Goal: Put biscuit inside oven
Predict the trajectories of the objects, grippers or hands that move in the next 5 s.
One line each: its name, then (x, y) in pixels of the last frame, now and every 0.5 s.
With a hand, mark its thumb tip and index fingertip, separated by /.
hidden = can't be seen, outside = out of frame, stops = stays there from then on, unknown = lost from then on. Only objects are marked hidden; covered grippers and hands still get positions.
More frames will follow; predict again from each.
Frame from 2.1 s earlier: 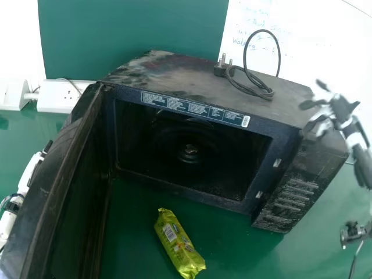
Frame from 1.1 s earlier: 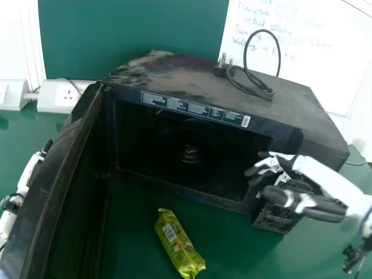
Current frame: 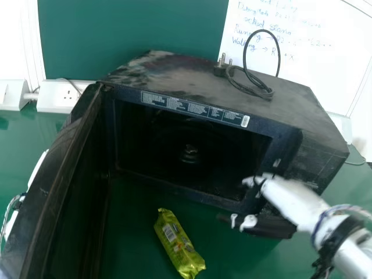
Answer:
yellow-green biscuit packet: (179, 243) (179, 243) (179, 243) (179, 243) (179, 243) (179, 243) (179, 243) (179, 243) (175, 244) (171, 244) (169, 244)
right robot hand: (218, 217)/(242, 183) (199, 235)/(224, 205) (161, 244)/(191, 216) (153, 247)/(185, 218) (156, 252)/(188, 225) (163, 252)/(191, 227) (161, 249)/(191, 225) (160, 246)/(190, 224) (155, 251)/(183, 226) (154, 250)/(174, 227) (152, 250)/(172, 227)

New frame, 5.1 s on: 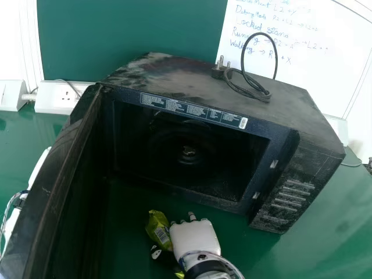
yellow-green biscuit packet: (169, 244) (181, 221) (192, 195) (188, 173) (180, 160) (177, 148) stops
right robot hand: (151, 250)/(171, 227) (164, 223)/(186, 204) (175, 194)/(198, 177) (172, 172)/(193, 155) (165, 159)/(185, 144) (164, 147)/(182, 134) (165, 148)/(184, 132) (167, 149)/(186, 131) (167, 154)/(189, 134) (171, 164)/(196, 140) (182, 168)/(211, 139)

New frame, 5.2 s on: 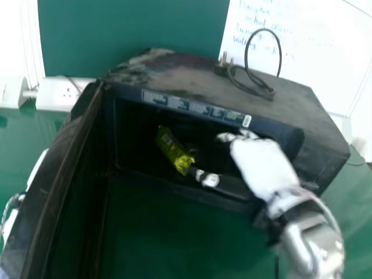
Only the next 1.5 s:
black microwave oven door: (66, 201) (66, 201) (96, 202) (174, 182)
left robot hand: (58, 164)/(63, 146) (58, 159)/(66, 142) (68, 148)/(81, 141) (92, 165)/(102, 158)
right robot hand: (186, 170)/(217, 138) (263, 126)/(273, 116) (344, 85)/(336, 95) (366, 76)/(354, 90)

